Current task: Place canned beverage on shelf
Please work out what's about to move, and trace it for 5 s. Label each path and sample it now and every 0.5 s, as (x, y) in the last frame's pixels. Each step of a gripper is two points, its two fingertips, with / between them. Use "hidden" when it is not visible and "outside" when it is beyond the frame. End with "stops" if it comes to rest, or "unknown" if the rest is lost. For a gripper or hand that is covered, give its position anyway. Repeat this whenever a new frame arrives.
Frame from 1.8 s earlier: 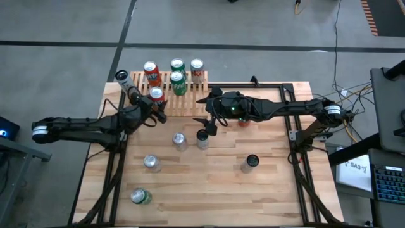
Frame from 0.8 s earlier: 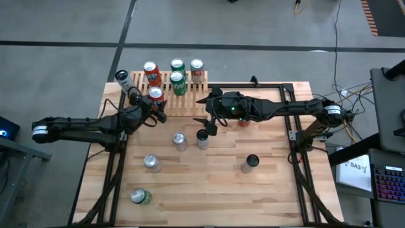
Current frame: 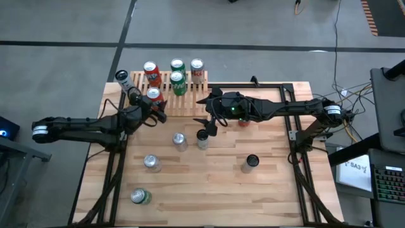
robot's left gripper: (155, 93)/(166, 100) (155, 92)/(166, 100) (154, 90)/(165, 98) (152, 84)/(164, 92) (148, 77)/(161, 87) (158, 90)/(165, 100) (158, 109)/(159, 112) (159, 110)/(159, 110) (159, 104)/(159, 104) (156, 102)/(156, 102) (160, 106)/(160, 106)

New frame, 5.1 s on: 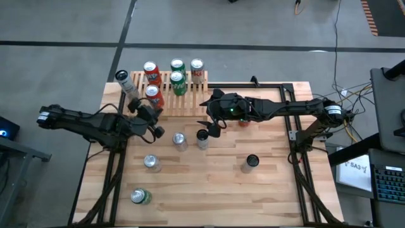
red soda can: (154, 97) (154, 97) (154, 95) (154, 94) (153, 94) (153, 92) (153, 91) (152, 90) stops
robot's left gripper: (162, 109)/(162, 109) (157, 103)/(157, 103) (155, 99)/(155, 99) (159, 103)/(159, 103) (157, 99)/(157, 99) (155, 96)/(155, 96) (160, 102)/(160, 102) (155, 97)/(155, 97) (153, 95)/(153, 95) stops

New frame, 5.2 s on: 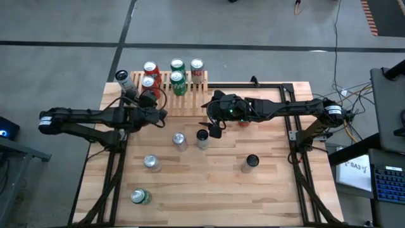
robot's left gripper: (154, 93)/(154, 93) (156, 97)/(156, 97) (150, 99)/(150, 99) (150, 95)/(150, 95) (152, 93)/(152, 93) (154, 89)/(154, 89) (154, 88)/(154, 88) (154, 83)/(154, 83) (149, 78)/(149, 78) (150, 78)/(150, 78) (153, 84)/(153, 84)
robot's right gripper: (199, 123)/(201, 108) (199, 123)/(201, 109) (199, 123)/(201, 109) (199, 123)/(201, 109) (199, 123)/(201, 109) (199, 123)/(201, 109) (200, 123)/(201, 109) (199, 123)/(201, 109) (199, 123)/(201, 109) (199, 123)/(202, 109) (192, 115)/(195, 100)

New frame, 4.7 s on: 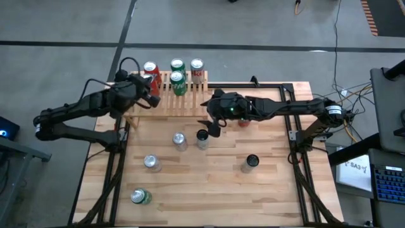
robot's left gripper: (151, 78)/(151, 78) (151, 86)/(151, 86) (146, 86)/(146, 86) (151, 81)/(151, 81) (145, 76)/(145, 76) (147, 78)/(147, 78) (146, 79)/(146, 79) (147, 82)/(147, 82) (149, 84)/(149, 84) (148, 83)/(148, 83) (142, 96)/(142, 96)
robot's right gripper: (197, 121)/(200, 106) (186, 112)/(188, 97) (176, 92)/(178, 85) (183, 89)/(183, 89) (195, 92)/(195, 92) (198, 94)/(198, 94) stops

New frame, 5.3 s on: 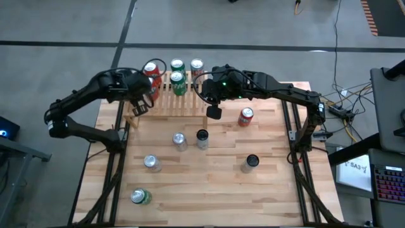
robot's left gripper: (139, 94)/(139, 94) (142, 89)/(142, 89) (140, 89)/(140, 89) (159, 98)/(159, 98) (168, 111)/(168, 111) (163, 110)/(163, 110) stops
robot's right gripper: (200, 96)/(200, 96) (200, 96)/(200, 96) (201, 98)/(201, 98) (202, 104)/(202, 103) (206, 125)/(206, 125) (209, 135)/(209, 135) (209, 140)/(209, 138) (207, 142)/(208, 129) (203, 141)/(205, 128) (202, 142)/(204, 129) (200, 142)/(202, 130)

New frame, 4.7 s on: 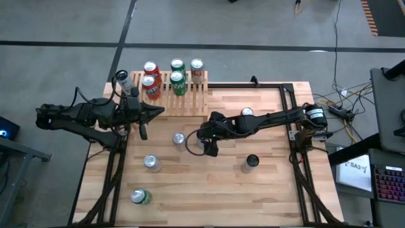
silver can with black top: (202, 139) (202, 139) (203, 139) (201, 134) (199, 128) (196, 123) (194, 123) (185, 119) (166, 111) (151, 106) (143, 101)
robot's left gripper: (164, 109)/(164, 109) (165, 109)/(165, 109) (169, 112)/(169, 112) (182, 118)/(184, 126) (188, 125)/(190, 140) (190, 121)/(193, 136) (190, 119)/(194, 132) (187, 116)/(190, 127) (164, 108)/(169, 117) (151, 105)/(157, 114) (143, 101)/(150, 108)
robot's right gripper: (201, 141)/(204, 129) (200, 142)/(202, 131) (201, 141)/(202, 131) (203, 134)/(205, 123) (202, 128)/(204, 117) (198, 126)/(200, 114) (196, 124)/(198, 113) (193, 123)/(196, 109) (194, 118)/(197, 104) stops

